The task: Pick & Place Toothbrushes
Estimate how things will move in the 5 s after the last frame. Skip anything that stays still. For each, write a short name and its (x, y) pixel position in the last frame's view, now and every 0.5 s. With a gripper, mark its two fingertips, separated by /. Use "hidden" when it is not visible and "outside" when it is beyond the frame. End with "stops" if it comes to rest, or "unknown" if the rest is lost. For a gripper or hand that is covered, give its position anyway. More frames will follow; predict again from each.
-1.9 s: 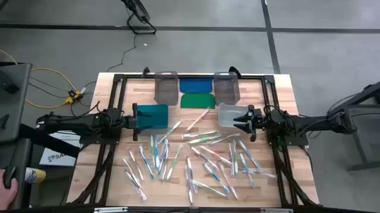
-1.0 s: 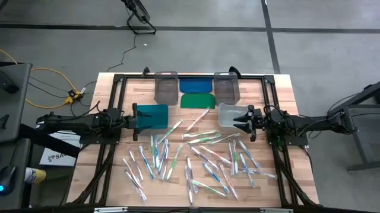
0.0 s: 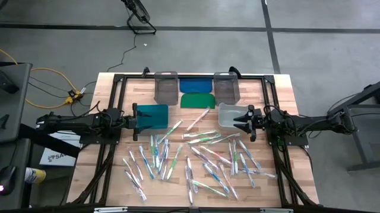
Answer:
light blue wrapped toothbrush: (249, 154) (249, 154) (249, 154) (249, 154) (249, 154) (249, 154) (249, 154) (249, 154) (251, 157) (250, 148) (246, 132)
robot's right gripper: (233, 124)/(233, 120) (233, 122)/(233, 117) (234, 120)/(234, 118) (236, 138)/(239, 137) (242, 154)/(246, 153) (244, 151)/(249, 150) (246, 146)/(251, 144) (244, 148)/(249, 145) (246, 149)/(246, 149) (247, 145)/(247, 145) (239, 121)/(240, 120)

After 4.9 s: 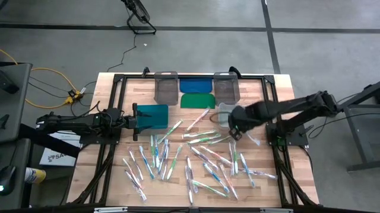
light blue wrapped toothbrush: (247, 134) (244, 127) (241, 119) (237, 118) stops
robot's right gripper: (241, 125)/(242, 124) (232, 108)/(232, 108) (233, 112)/(233, 112) (232, 114)/(233, 112) (237, 126)/(242, 122) (242, 142)/(247, 138) (239, 161)/(246, 158) (241, 164)/(248, 162) (242, 163)/(248, 161) (242, 163)/(249, 161) (243, 166)/(248, 164)

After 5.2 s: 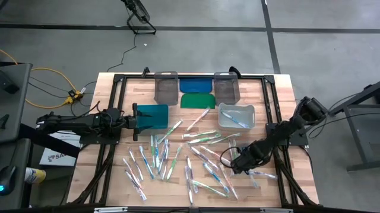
light blue wrapped toothbrush: (249, 172) (249, 159) (245, 124) (242, 120) (239, 116) (236, 120) stops
robot's right gripper: (247, 167)/(248, 167) (246, 151)/(246, 151) (243, 121)/(244, 120) (237, 112)/(237, 111) (236, 114)/(237, 113) (235, 117)/(238, 113) (240, 130)/(245, 124) (246, 151)/(250, 145) (246, 169)/(248, 162) (257, 176)/(259, 169) (260, 174)/(262, 168)

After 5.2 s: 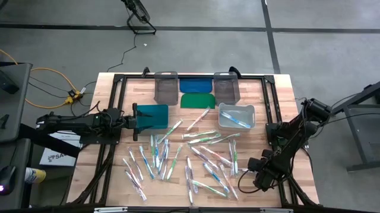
purple wrapped toothbrush: (258, 173) (261, 176) (255, 168) (244, 142) (237, 111) (231, 83) (227, 71) (229, 75) (228, 81) (227, 86) (226, 88)
robot's right gripper: (261, 174)/(262, 168) (264, 176)/(264, 175) (259, 172)/(259, 172) (244, 150)/(244, 150) (231, 116)/(232, 116) (231, 85)/(232, 85) (230, 73)/(231, 73) (233, 80)/(233, 80) (231, 84)/(232, 84) (230, 89)/(230, 89) (230, 91)/(231, 91)

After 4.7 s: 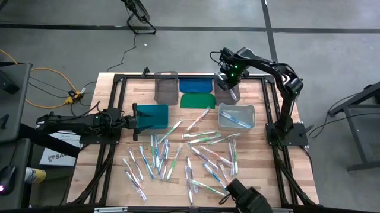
green wrapped toothbrush: (235, 157) (235, 157) (235, 157) (235, 157) (235, 157) (235, 157) (235, 157) (235, 157) (238, 158) (236, 149) (238, 128)
robot's right gripper: (230, 90)/(230, 90) (231, 91)/(232, 90) (230, 91)/(235, 89) (232, 104)/(236, 101) (230, 136)/(235, 133) (234, 151)/(240, 150) (235, 152)/(240, 151) (235, 153)/(240, 152) (240, 152)/(240, 152) (236, 147)/(236, 147) (235, 125)/(235, 125)

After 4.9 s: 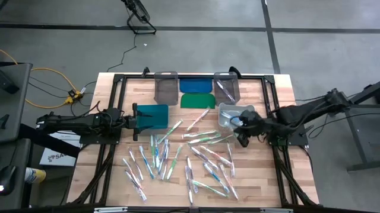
green wrapped toothbrush: (236, 133) (243, 111) (247, 91) (243, 82) (231, 90) (223, 95) (214, 100) (205, 102) (190, 102) (184, 101) (184, 98)
robot's left gripper: (154, 118)/(153, 126) (154, 118)/(153, 126) (154, 118)/(153, 126) (154, 118)/(153, 126) (154, 118)/(153, 126) (154, 118)/(153, 126) (153, 115)/(154, 124) (152, 110)/(154, 119) (154, 102)/(157, 111) (176, 98)/(178, 108) (189, 101)/(188, 110)
robot's right gripper: (234, 130)/(234, 130) (235, 107)/(235, 107) (245, 84)/(245, 84) (244, 81)/(244, 81) (226, 89)/(226, 89) (215, 98)/(215, 98) (211, 102)/(211, 102) (205, 102)/(205, 101) (187, 101)/(187, 101) stops

